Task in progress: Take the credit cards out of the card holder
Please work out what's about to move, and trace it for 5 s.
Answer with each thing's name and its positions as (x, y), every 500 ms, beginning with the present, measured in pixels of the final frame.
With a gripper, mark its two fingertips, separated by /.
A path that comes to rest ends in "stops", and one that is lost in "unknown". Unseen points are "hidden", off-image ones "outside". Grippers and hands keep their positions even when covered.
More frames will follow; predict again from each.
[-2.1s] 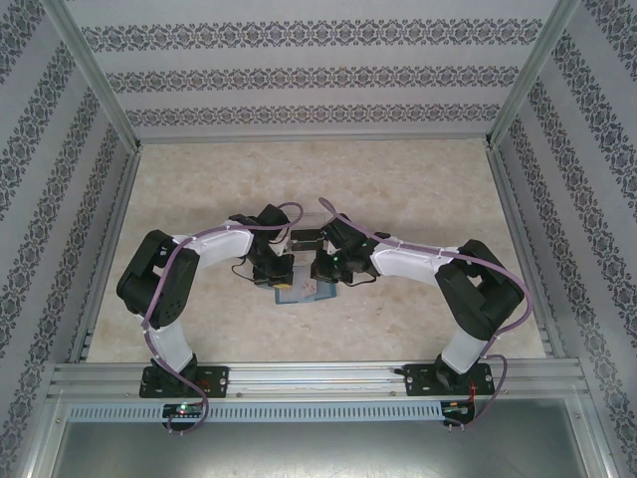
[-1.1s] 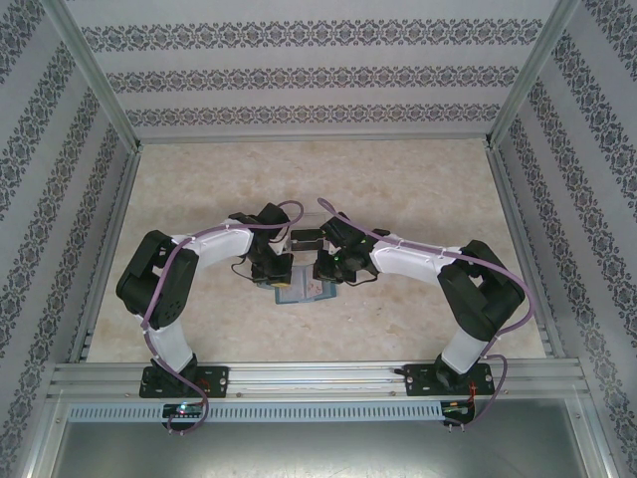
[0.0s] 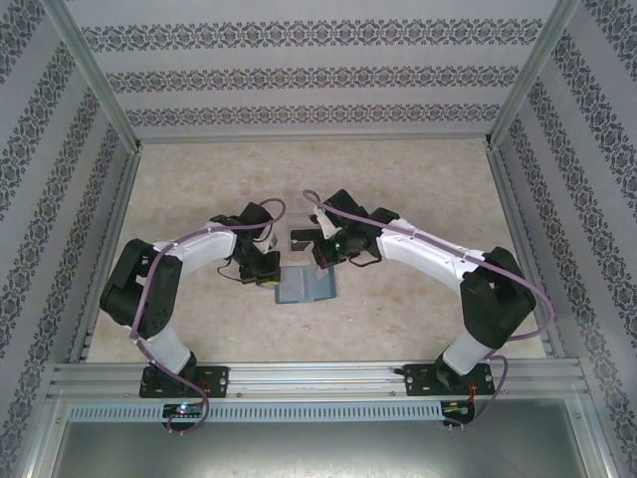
white and pink credit card: (320, 265) (313, 237) (314, 214) (311, 216) stops
robot's right gripper: (316, 258)/(316, 258) (313, 235)/(313, 235) (311, 218)/(312, 217) (305, 213)/(305, 213) (308, 224)/(308, 224) (307, 221)/(307, 215) (305, 210)/(306, 204) (306, 210)/(306, 204) (305, 206)/(308, 200) (300, 227)/(304, 224) (297, 254)/(301, 254)

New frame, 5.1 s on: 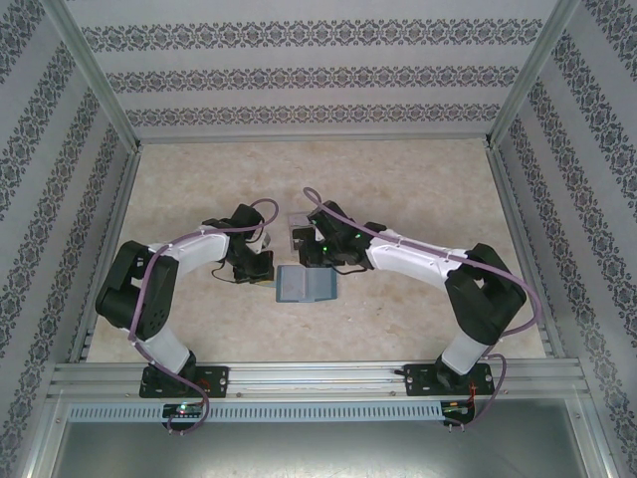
robot's left gripper: (271, 279)/(271, 279) (270, 283)/(271, 282) (270, 283)/(271, 283) (270, 283)/(271, 283) (271, 285)/(271, 285) (271, 285)/(271, 285) (271, 285)/(271, 285) (271, 285)/(271, 285) (270, 286)/(270, 286) (280, 286)/(280, 286) (285, 284)/(285, 284)
robot's right gripper: (300, 260)/(304, 260) (290, 270)/(296, 272) (278, 280)/(287, 282) (279, 283)/(290, 285) (290, 283)/(303, 285) (300, 284)/(316, 283) (308, 284)/(318, 284) (318, 285)/(334, 283) (320, 288)/(335, 285) (317, 280)/(331, 279) (309, 280)/(319, 280)

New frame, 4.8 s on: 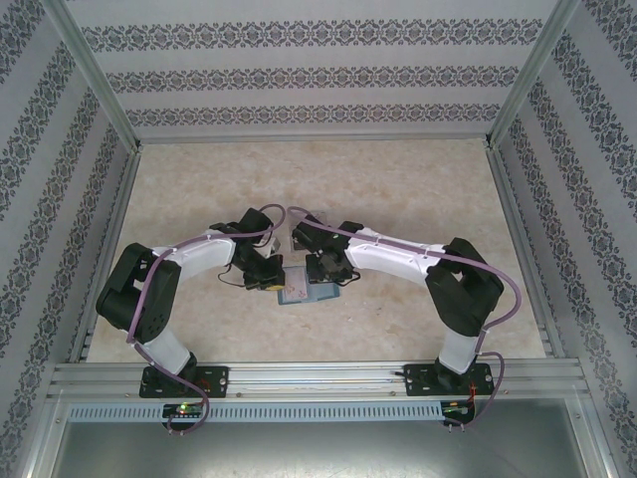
robot's right gripper: (314, 279)/(326, 278) (300, 278)/(306, 279) stops

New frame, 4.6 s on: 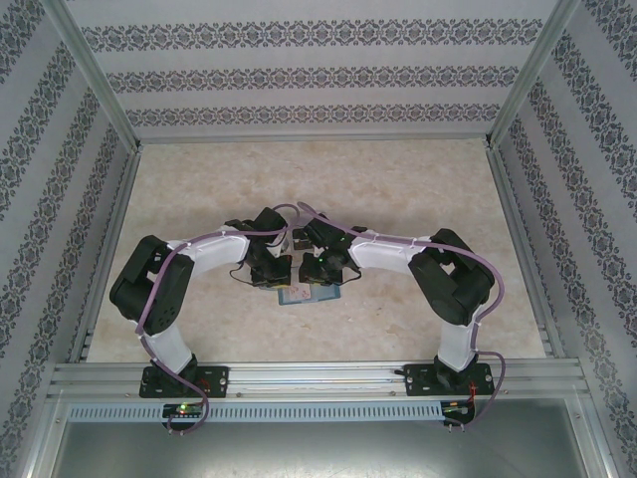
white and pink credit card: (300, 284) (299, 284) (299, 284) (299, 284) (299, 284) (308, 282) (317, 281) (317, 281) (317, 282) (318, 282) (323, 279)
robot's right gripper: (301, 283)/(308, 283) (299, 282)/(305, 283) (300, 282)/(305, 284) (302, 282)/(304, 282) (303, 280)/(304, 280) (313, 279)/(313, 279) stops

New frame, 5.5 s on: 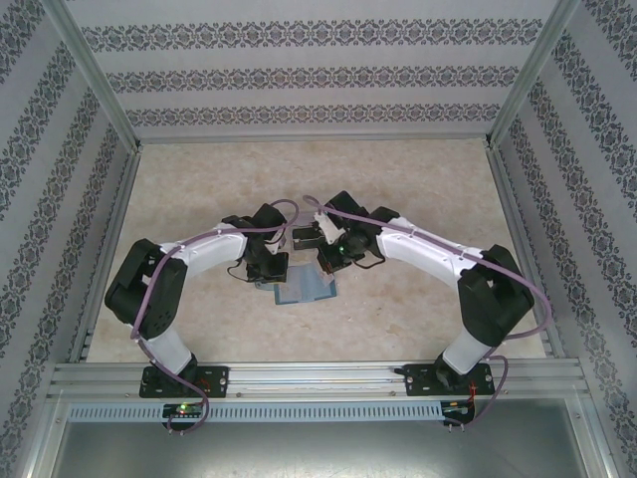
white and pink credit card: (324, 271) (324, 263) (325, 256) (322, 245) (318, 232) (313, 219) stops
robot's left gripper: (282, 281)/(282, 281) (271, 286)/(272, 286) (265, 285)/(266, 285) (260, 279)/(261, 279) (257, 280)/(258, 279) (254, 282)/(256, 282) stops
robot's right gripper: (321, 265)/(321, 265) (323, 262)/(323, 262) (325, 258)/(325, 258) (321, 244)/(321, 244) (318, 229)/(317, 228) (310, 217)/(310, 216) (307, 215)/(307, 214) (307, 220)/(307, 219) (308, 222)/(307, 220) (309, 221)/(309, 219) (312, 216)/(311, 211)

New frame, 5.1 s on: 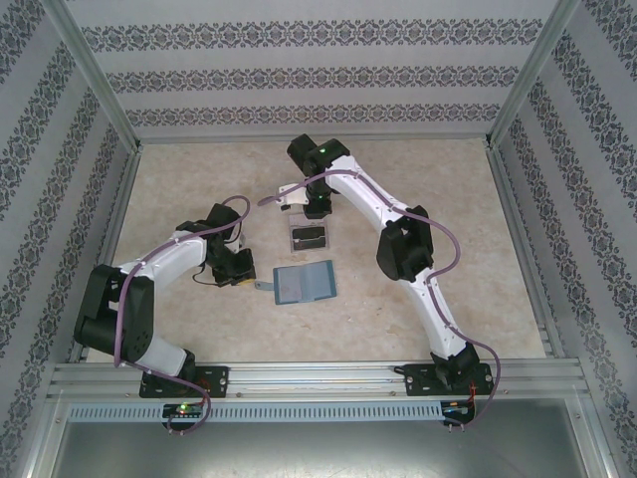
robot's left gripper: (251, 279)/(252, 278) (253, 277)/(255, 276) (256, 273)/(258, 272) (269, 272)/(271, 272) (270, 278)/(271, 278) (268, 287)/(269, 287) stops
robot's right gripper: (312, 215)/(311, 211) (312, 215)/(313, 210) (307, 222)/(312, 219) (312, 231)/(315, 231) (302, 254)/(305, 254) (293, 263)/(296, 263) (285, 281)/(290, 281) (276, 284)/(284, 285) (279, 287)/(288, 288) (284, 286)/(297, 286) (287, 285)/(304, 284)

